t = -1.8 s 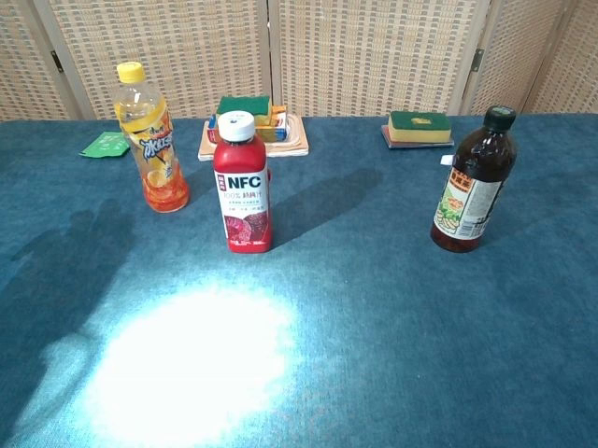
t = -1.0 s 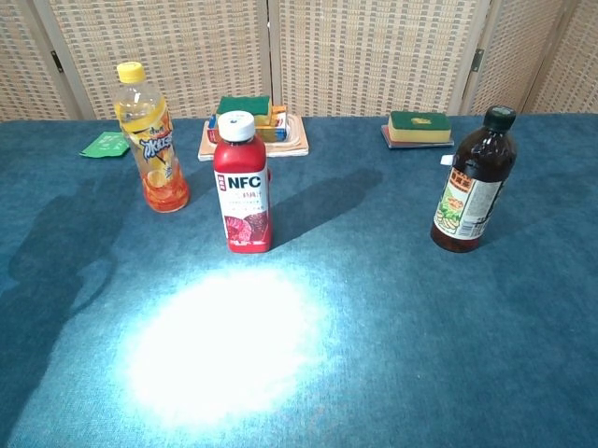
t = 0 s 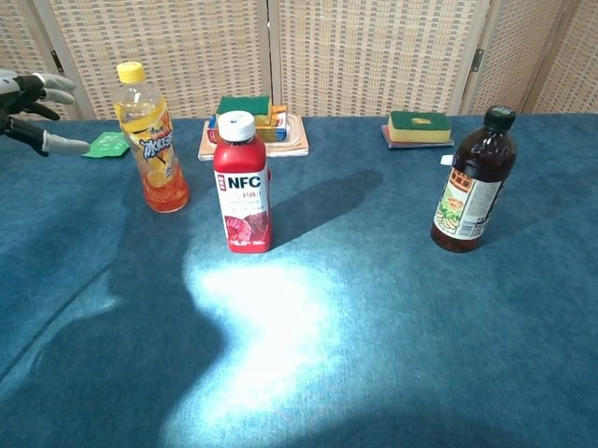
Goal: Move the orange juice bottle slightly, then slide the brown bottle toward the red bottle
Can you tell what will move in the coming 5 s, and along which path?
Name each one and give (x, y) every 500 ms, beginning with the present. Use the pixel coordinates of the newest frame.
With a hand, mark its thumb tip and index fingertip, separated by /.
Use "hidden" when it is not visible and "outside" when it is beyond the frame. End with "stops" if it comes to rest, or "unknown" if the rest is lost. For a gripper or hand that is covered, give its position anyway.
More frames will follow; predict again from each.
orange juice bottle with yellow cap: (151, 141) (151, 141) (153, 141) (155, 142) (155, 135) (131, 141) (130, 158) (135, 173) (129, 175) stops
left robot hand: (89, 147)/(75, 86) (127, 144)/(110, 98) (149, 139)/(132, 98) (169, 134)/(151, 97) (171, 121)/(153, 88) (149, 134)/(133, 93) (148, 154)/(134, 111) (153, 169)/(139, 126) (152, 183)/(138, 128) (132, 173)/(128, 106) outside

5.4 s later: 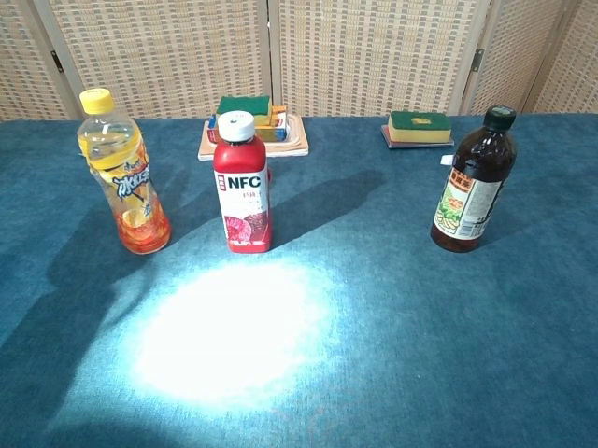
brown bottle with dark cap: (475, 183) (475, 183) (475, 183) (475, 183) (472, 182) (472, 182) (472, 181) (449, 172) (410, 164) (374, 177) (361, 184)
right robot hand: outside outside (567, 199)/(553, 130) (514, 206)/(506, 137) (477, 210)/(477, 143) (465, 209)/(469, 146) (460, 212)/(465, 150) (435, 205)/(441, 145) (397, 197)/(403, 136) (362, 210)/(367, 147) (348, 216)/(354, 155)

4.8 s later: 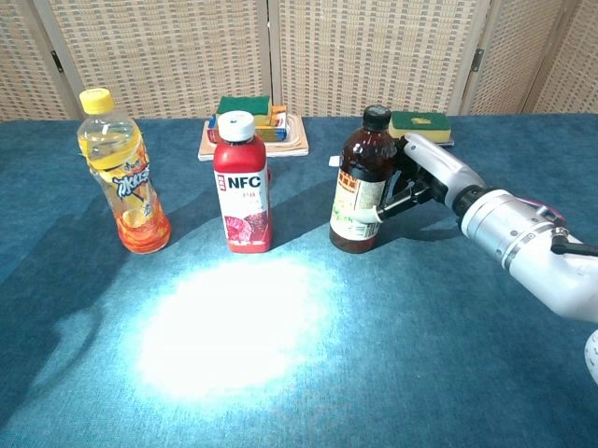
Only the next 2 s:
right robot hand: (350, 215)/(356, 154) (345, 218)/(351, 156) (353, 212)/(353, 123) (406, 192)/(389, 89) (472, 184)/(441, 77)

